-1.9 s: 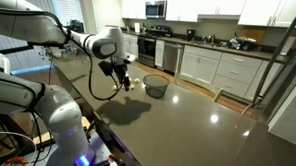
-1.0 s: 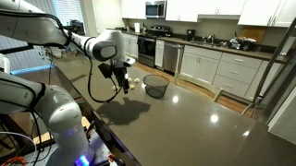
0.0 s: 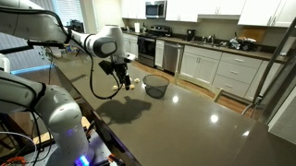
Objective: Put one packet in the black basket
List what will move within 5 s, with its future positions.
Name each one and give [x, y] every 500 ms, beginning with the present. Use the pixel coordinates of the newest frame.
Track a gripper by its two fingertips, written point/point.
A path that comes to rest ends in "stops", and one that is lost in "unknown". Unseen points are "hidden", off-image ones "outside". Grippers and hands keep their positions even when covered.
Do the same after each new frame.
gripper: [128, 90]/[122, 84] [128, 87]/[121, 83] [126, 84]/[117, 81] [125, 82]/[115, 80] [120, 82]/[110, 79] [117, 82]/[108, 80] [120, 84]/[111, 82] [122, 86]/[113, 83] [122, 86]/[113, 84] [121, 87]/[112, 84] [119, 88]/[111, 86]

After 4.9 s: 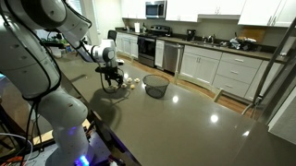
small white packet: [115, 88] [115, 87] [115, 87] [116, 87] [119, 85] [122, 83] [126, 81] [130, 79] [134, 77] [138, 75] [143, 74]
gripper: [120, 88]/[111, 86] [118, 88]/[113, 87] [117, 88]/[114, 87] [116, 87]/[114, 87] [119, 86]/[117, 85] [123, 83]/[121, 83] [127, 80]/[125, 80] [132, 79]/[130, 79] [134, 76]/[132, 76] [140, 76]/[138, 76] [144, 75]/[142, 75]

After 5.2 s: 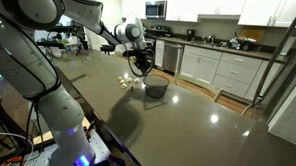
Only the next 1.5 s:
small white packet: [145, 73] [149, 76] [154, 90] [154, 92]
gripper: [146, 75]/[144, 75] [150, 74]/[147, 74] [153, 73]/[146, 72] [154, 71]/[144, 69]

